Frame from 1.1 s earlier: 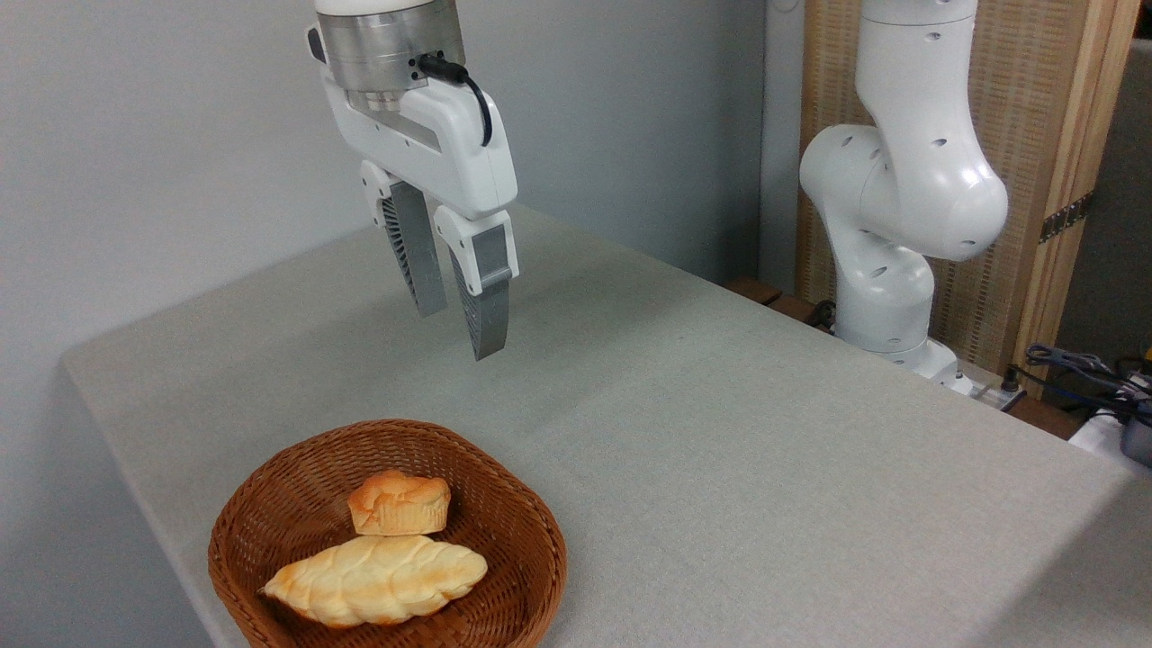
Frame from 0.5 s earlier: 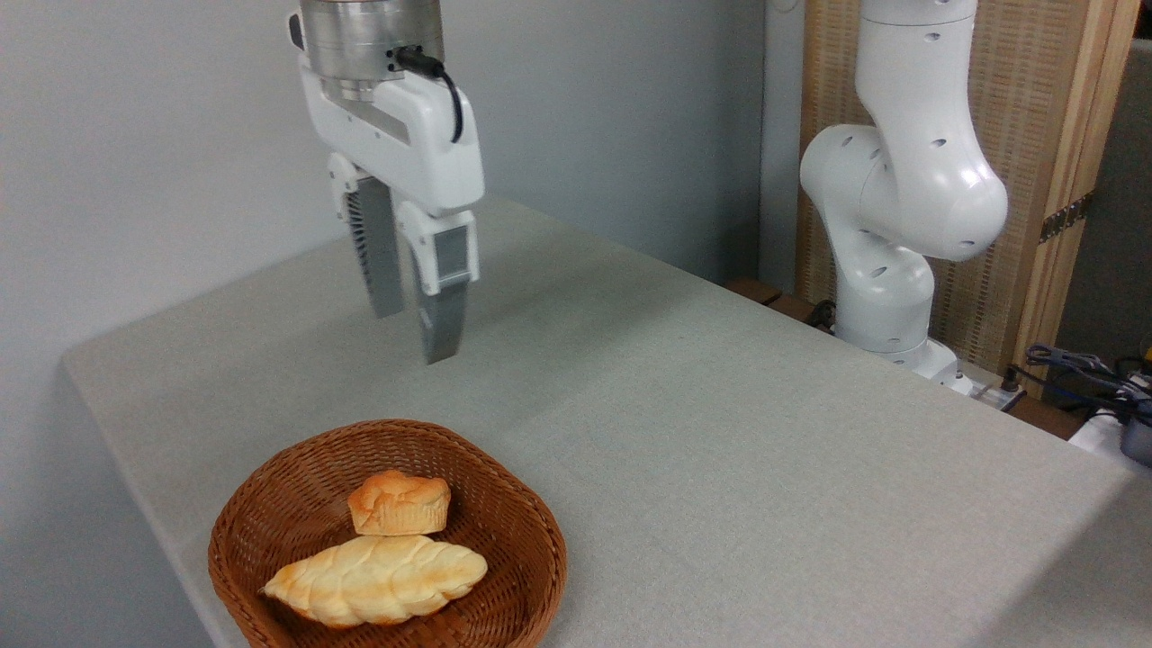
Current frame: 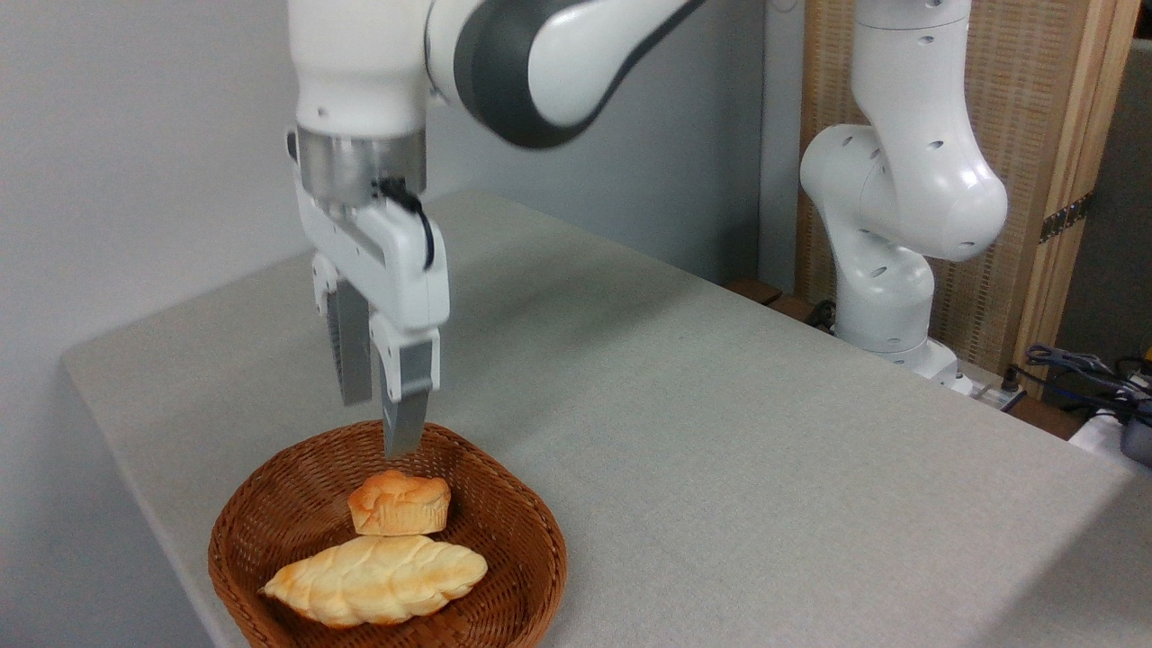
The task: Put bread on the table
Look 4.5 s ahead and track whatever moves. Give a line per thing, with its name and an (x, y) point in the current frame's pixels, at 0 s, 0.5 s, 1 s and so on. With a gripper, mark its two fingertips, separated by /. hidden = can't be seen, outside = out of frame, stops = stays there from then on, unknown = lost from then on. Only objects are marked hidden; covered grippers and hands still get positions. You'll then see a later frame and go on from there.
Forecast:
small orange-topped bread bun: (400, 504) (400, 505) (400, 508) (401, 508) (397, 503) (419, 407) (526, 356) (540, 414) (543, 435) (547, 457)
robot gripper: (401, 452)/(356, 401) (399, 523)/(375, 468) (388, 539)/(384, 486) (387, 530)/(384, 497) (385, 519)/(381, 488) (416, 423)/(398, 400) (522, 374)/(508, 355) (526, 418)/(513, 394) (511, 382)/(475, 349) (496, 346)/(438, 304)

